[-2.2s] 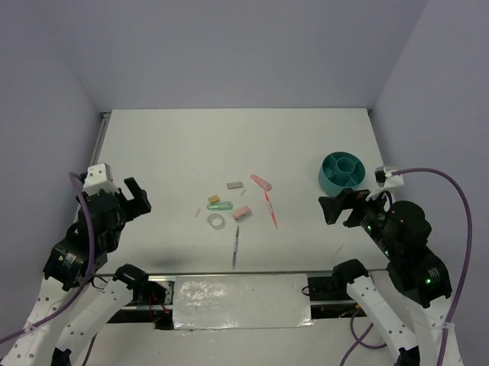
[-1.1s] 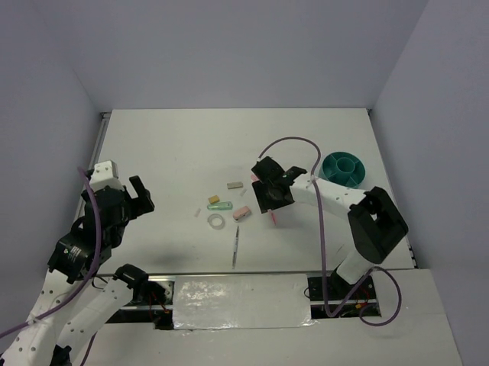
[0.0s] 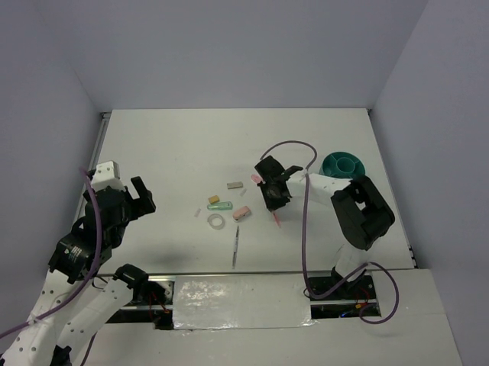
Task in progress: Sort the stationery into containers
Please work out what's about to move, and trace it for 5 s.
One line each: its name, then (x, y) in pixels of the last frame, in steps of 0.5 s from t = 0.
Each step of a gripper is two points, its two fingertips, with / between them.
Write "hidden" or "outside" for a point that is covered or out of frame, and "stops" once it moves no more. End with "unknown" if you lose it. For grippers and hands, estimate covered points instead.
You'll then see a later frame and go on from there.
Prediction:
pink pen: (273, 209) (275, 194) (278, 203) (279, 206) (279, 207) (279, 207) (279, 207) (279, 207) (278, 207) (278, 207) (273, 210)
translucent pink pen cap: (197, 213) (197, 213) (197, 213) (197, 213) (197, 213) (197, 213) (197, 213) (197, 213) (197, 213) (197, 213) (195, 200)
robot's left gripper: (120, 199)/(149, 192) (140, 195)/(168, 190) (176, 204)/(199, 203) (183, 207)/(202, 206) (186, 210)/(201, 211) (186, 211)/(199, 211) (189, 207)/(200, 208) (190, 208)/(201, 209) (190, 210)/(202, 211) (196, 210)/(199, 210) (193, 212)/(193, 212)
robot's right gripper: (271, 210)/(272, 209) (274, 193)/(275, 193) (278, 206)/(279, 205) (278, 207)/(279, 207) stops

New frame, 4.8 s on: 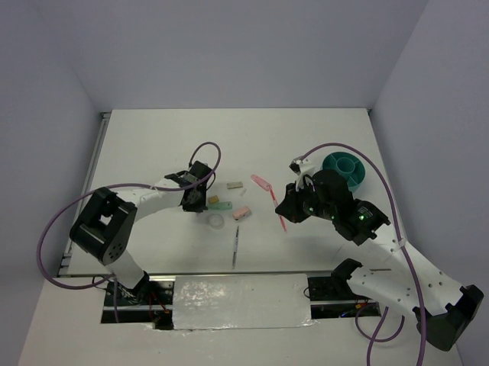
pink pen: (278, 207) (266, 213) (235, 232) (221, 232) (216, 228) (215, 227) (215, 225) (215, 221) (215, 215) (214, 210) (212, 207)
translucent pink pen cap: (197, 213) (192, 183) (199, 177) (201, 187) (205, 191) (206, 192) (207, 193) (208, 193) (206, 191) (205, 189) (203, 186)
robot's left gripper: (198, 210)/(198, 210) (192, 182)/(192, 182) (199, 169)/(199, 169) (199, 184)/(199, 184) (203, 187)/(203, 187) (204, 187)/(204, 187) (205, 188)/(205, 188) (206, 190)/(206, 190) (207, 190)/(207, 190) (205, 186)/(205, 186) (203, 184)/(204, 187)
robot's right gripper: (276, 209)/(277, 209) (267, 212)/(268, 211) (231, 239)/(232, 238) (220, 230)/(221, 230) (214, 228)/(215, 227) (214, 228)/(214, 227) (214, 225)/(215, 224) (214, 222)/(215, 221) (214, 214)/(215, 213) (212, 208)/(213, 207) (210, 210)/(211, 209)

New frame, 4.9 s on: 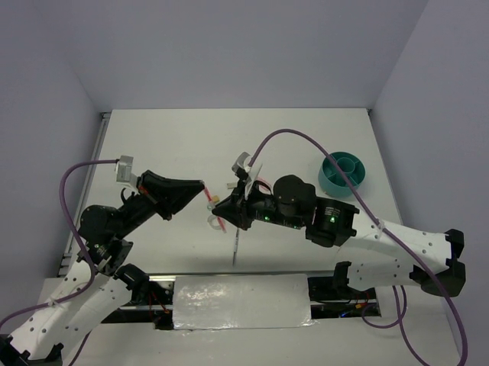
pink pen: (214, 207) (208, 205) (208, 201) (208, 200) (209, 205) (212, 212) (214, 214) (216, 214) (216, 219) (213, 215) (206, 211)
translucent pink pen cap: (204, 187) (199, 183) (200, 177) (201, 176) (202, 179) hidden hidden hidden hidden (214, 191) (202, 190)
robot's left gripper: (204, 185)/(204, 185) (206, 183)/(208, 188) (209, 192)/(210, 197) (210, 195)/(210, 196) (212, 202)/(212, 203) (215, 209)/(215, 210) (215, 210)/(215, 211) (217, 208)/(217, 209) (218, 213)/(219, 215) (215, 212)/(216, 213) (210, 203)/(210, 205)
robot's right gripper: (212, 208)/(213, 206) (206, 207)/(207, 206) (207, 203)/(208, 201) (206, 205)/(207, 203) (217, 207)/(225, 184) (198, 192)/(206, 174) (201, 188)/(201, 187) (207, 188)/(207, 188) (211, 195)/(211, 195) (206, 203)/(208, 199) (205, 229)/(210, 217)

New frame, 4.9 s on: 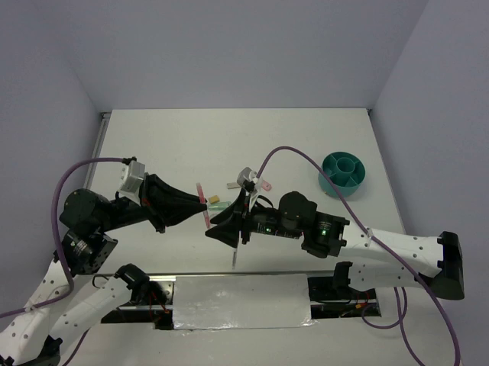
pink pen: (205, 210) (210, 214) (212, 216) (277, 182) (312, 169) (335, 165) (343, 162) stops
translucent pink pen cap: (199, 188) (208, 194) (209, 197) (280, 167) hidden hidden hidden hidden hidden (342, 149) (342, 149)
dark grey pen: (236, 246) (236, 246) (236, 246) (236, 246) (236, 246) (236, 246) (236, 246) (236, 246) (236, 246) (232, 246) (226, 246)
robot's left gripper: (207, 202)/(207, 204) (214, 210)/(214, 211) (215, 213)/(215, 214) (196, 190)/(210, 209) (177, 202)/(195, 219) (176, 206)/(193, 227) (174, 206)/(192, 226) (185, 204)/(206, 213) (208, 226)/(231, 232) (218, 240)/(236, 247) (223, 239)/(241, 246)
robot's right gripper: (205, 231)/(210, 220) (206, 219)/(211, 203) (204, 205)/(205, 203) (264, 169)/(265, 168) (353, 142)/(355, 142) (355, 143)/(357, 144) (345, 144)/(364, 149) (341, 130)/(366, 140) (302, 168)/(328, 172) (296, 186)/(321, 187) (292, 187)/(317, 186)

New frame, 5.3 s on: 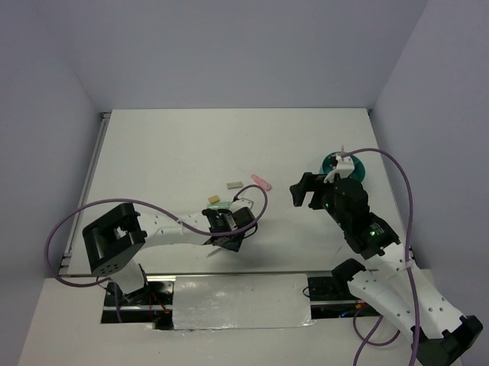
dark grey pen: (225, 246) (226, 246) (220, 239) (200, 221) (181, 205) (184, 208) (186, 210) (186, 210) (186, 210) (193, 213) (233, 224)
robot's left gripper: (225, 241)/(235, 245) (219, 248)/(225, 251) (225, 251)/(225, 251) (197, 213)/(197, 213) (181, 212)/(181, 212) (183, 214)/(183, 214) (186, 215)/(186, 215) (186, 215)/(186, 215) (185, 215)/(185, 215) (185, 216)/(185, 216) (235, 233)/(235, 233)
robot's right gripper: (291, 186)/(316, 185) (289, 189)/(313, 187) (283, 190)/(306, 188) (255, 177)/(277, 182) (236, 182)/(253, 185) (238, 187)/(252, 190) (242, 189)/(252, 191) (242, 189)/(251, 191) (248, 192)/(248, 192) (253, 181)/(253, 181) (268, 179)/(268, 179)

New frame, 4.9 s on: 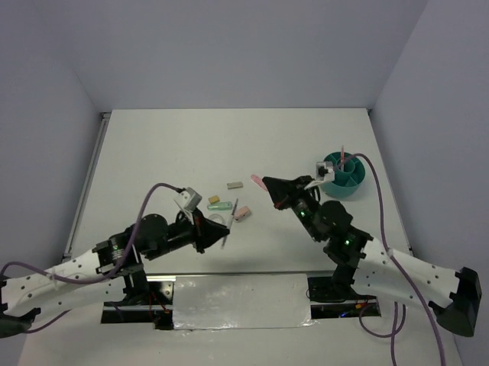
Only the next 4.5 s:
dark grey pen: (230, 223) (247, 227) (254, 229) (254, 230) (251, 229) (253, 230) (253, 230) (251, 229) (249, 227) (248, 226)
clear pen cap: hidden (269, 197) (266, 198) (264, 198) (264, 198) (261, 198) (259, 200) (257, 201) (254, 203) (252, 204)
robot's left gripper: (228, 229)/(228, 229) (252, 235)/(252, 235) (252, 235)/(252, 235) (252, 236)/(252, 236) (250, 235)/(250, 235) (251, 236)/(251, 236) (251, 235)/(251, 235) (247, 236)/(247, 236) (245, 232)/(245, 232) (246, 231)/(246, 231)
robot's right gripper: (266, 176)/(266, 176) (275, 187)/(275, 187) (265, 197)/(265, 197) (266, 193)/(266, 193) (265, 192)/(265, 192) (262, 193)/(262, 193) (259, 194)/(259, 194) (256, 197)/(256, 197) (253, 201)/(253, 201) (252, 201)/(252, 201)

